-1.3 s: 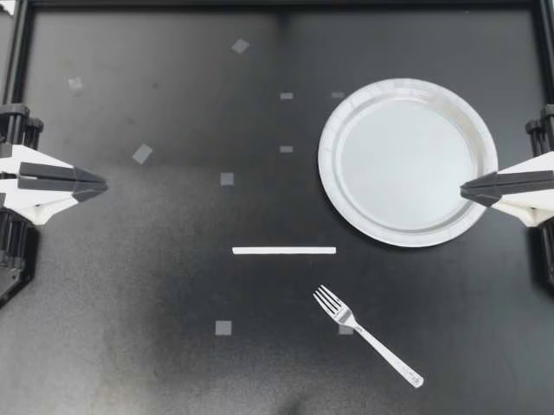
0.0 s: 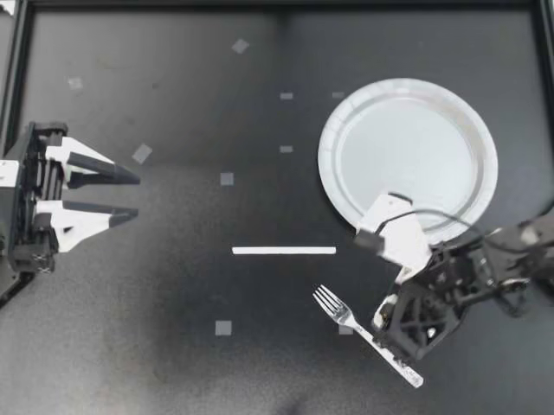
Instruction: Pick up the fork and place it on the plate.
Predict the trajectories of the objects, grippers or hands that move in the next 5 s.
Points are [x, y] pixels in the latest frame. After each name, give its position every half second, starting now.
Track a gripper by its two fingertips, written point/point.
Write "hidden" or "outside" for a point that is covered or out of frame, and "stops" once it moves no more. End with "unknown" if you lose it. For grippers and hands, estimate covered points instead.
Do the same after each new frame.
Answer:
silver fork: [368, 336] [368, 336] [367, 338] [359, 340] [314, 289] [255, 235] [217, 237] [203, 236] stops
robot's left gripper: [135, 176]/[132, 220] [134, 178]/[131, 222] [133, 179]/[129, 222] [126, 183]/[121, 226] [125, 189]/[120, 231] [179, 210]/[168, 263] [209, 211]/[198, 265] [210, 231]/[195, 285] [223, 236]/[208, 288] [216, 255]/[212, 267] [215, 255]/[213, 263]
robot's right gripper: [372, 335]/[386, 312] [356, 350]/[372, 327] [354, 351]/[370, 328] [355, 350]/[369, 330] [311, 307]/[311, 306] [251, 208]/[251, 207] [222, 231]/[222, 230] [209, 228]/[208, 227] [204, 229]/[204, 227] [205, 229]/[204, 227] [210, 242]/[202, 216]

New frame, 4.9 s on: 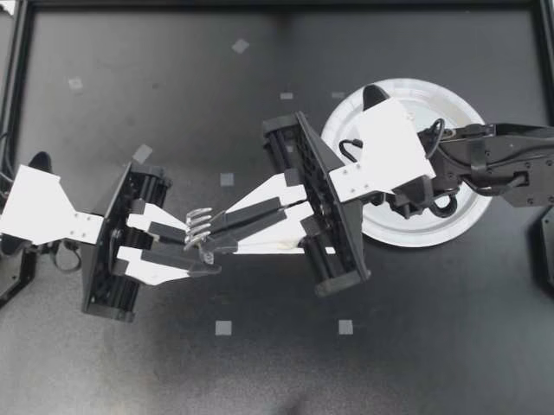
silver fork: [200, 236] [207, 226] [266, 188] [286, 189] [299, 207] [310, 216] [304, 219] [301, 221] [303, 220] [304, 216] [305, 214]
robot's left gripper: [217, 254]/[215, 262] [210, 254]/[208, 262] [220, 203]/[222, 208] [264, 217]/[266, 222] [258, 239]/[260, 243] [270, 240]/[272, 245] [259, 243]/[260, 248] [263, 242]/[264, 247] [260, 242]/[262, 247] [257, 230]/[266, 259] [274, 217]/[278, 252]
robot's right gripper: [206, 232]/[204, 225] [233, 240]/[218, 158] [324, 255]/[323, 190] [377, 282]/[365, 217] [376, 283]/[363, 218] [378, 295]/[363, 229] [378, 298]/[363, 233] [373, 302]/[358, 237] [375, 308]/[358, 242] [378, 315]/[359, 248] [383, 317]/[361, 248]

